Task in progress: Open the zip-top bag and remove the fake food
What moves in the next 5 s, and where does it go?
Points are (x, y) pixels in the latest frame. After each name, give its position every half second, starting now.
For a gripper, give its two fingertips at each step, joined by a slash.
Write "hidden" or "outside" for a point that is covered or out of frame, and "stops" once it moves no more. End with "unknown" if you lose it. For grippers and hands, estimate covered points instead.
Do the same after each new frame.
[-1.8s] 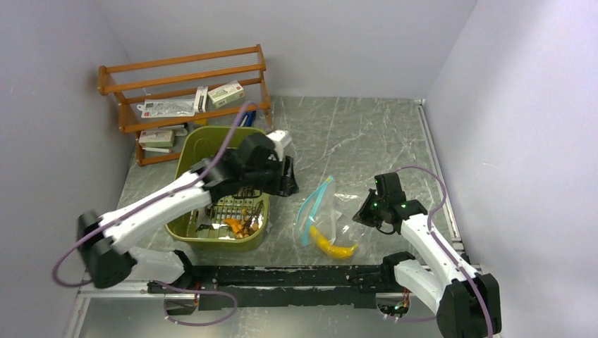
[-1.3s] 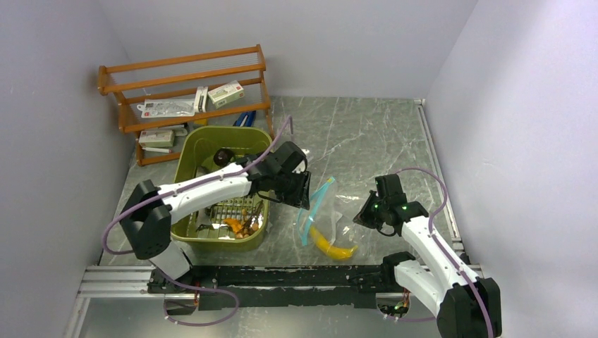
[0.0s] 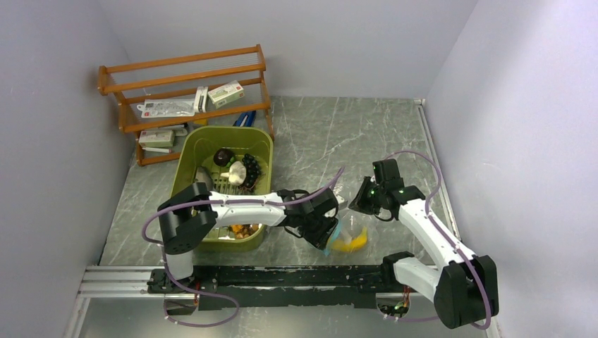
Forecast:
yellow toy banana: (349, 245) (348, 245) (348, 246) hidden hidden hidden hidden hidden hidden hidden (330, 232)
clear zip-top bag with blue seal: (346, 229) (346, 228) (345, 227) (338, 220) (330, 213) (323, 220) (322, 221) (327, 227) (332, 226) (337, 219) (342, 205)
robot's left gripper: (315, 241)/(324, 248) (311, 236)/(320, 243) (323, 232)/(329, 243) (326, 243)/(329, 252) (323, 239)/(327, 246) (312, 240)/(315, 247) (314, 241)/(317, 249) (316, 249)/(319, 257) (318, 252)/(320, 260) (315, 243)/(318, 251) (317, 235)/(320, 242)
robot's right gripper: (350, 206)/(353, 207) (355, 203)/(368, 211) (354, 238)/(365, 247) (348, 234)/(358, 241) (353, 221)/(362, 229) (350, 220)/(360, 227) (341, 209)/(353, 218) (338, 216)/(342, 218) (350, 218)/(350, 218) (362, 209)/(363, 210) (378, 209)/(379, 210)

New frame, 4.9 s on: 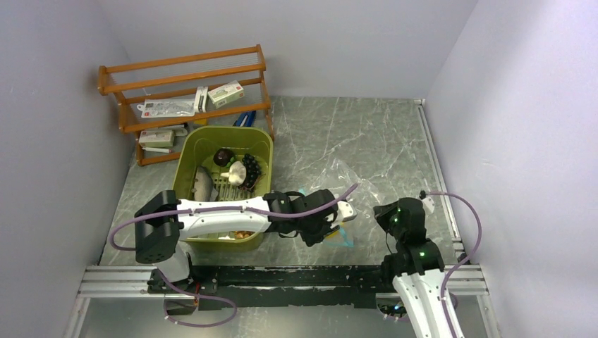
yellow toy banana: (330, 232) (330, 233) (321, 239) (317, 237) (286, 202) (251, 166) (254, 183) (260, 190) stops
clear zip-top bag with blue seal: (340, 203) (348, 214) (346, 216) (345, 216) (343, 215) (340, 214) (339, 214) (337, 213) stops
robot's left gripper: (318, 233)/(321, 241) (313, 238)/(316, 245) (303, 246)/(305, 252) (299, 242)/(301, 248) (283, 194)/(288, 201) (241, 179)/(249, 181) (247, 201)/(253, 202) (242, 198)/(254, 200) (240, 184)/(254, 185) (249, 180)/(264, 182) (243, 181)/(259, 183)
robot's right gripper: (376, 208)/(377, 208) (379, 219)/(380, 219) (378, 222)/(379, 223) (380, 219)/(381, 220) (380, 220)/(381, 221) (378, 224)/(379, 225) (376, 224)/(376, 225) (374, 217)/(376, 219) (359, 198)/(372, 208) (321, 210)/(341, 209) (315, 215)/(321, 214)

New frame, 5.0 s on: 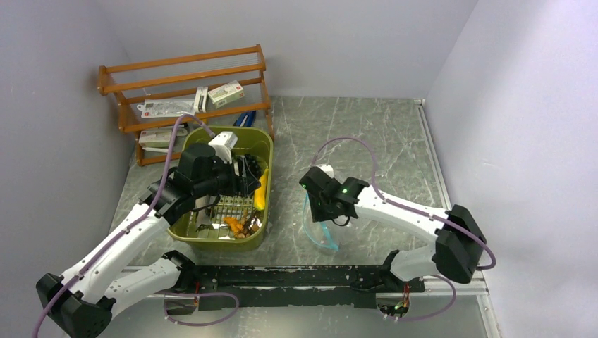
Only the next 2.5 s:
robot's left gripper: (244, 181)/(259, 183) (235, 175)/(253, 176) (230, 162)/(251, 164) (210, 136)/(238, 138) (173, 117)/(205, 115) (134, 118)/(164, 107)
robot's right gripper: (315, 217)/(321, 216) (309, 196)/(325, 202) (335, 171)/(360, 183) (347, 137)/(380, 137) (324, 121)/(358, 112) (389, 77)/(422, 85)

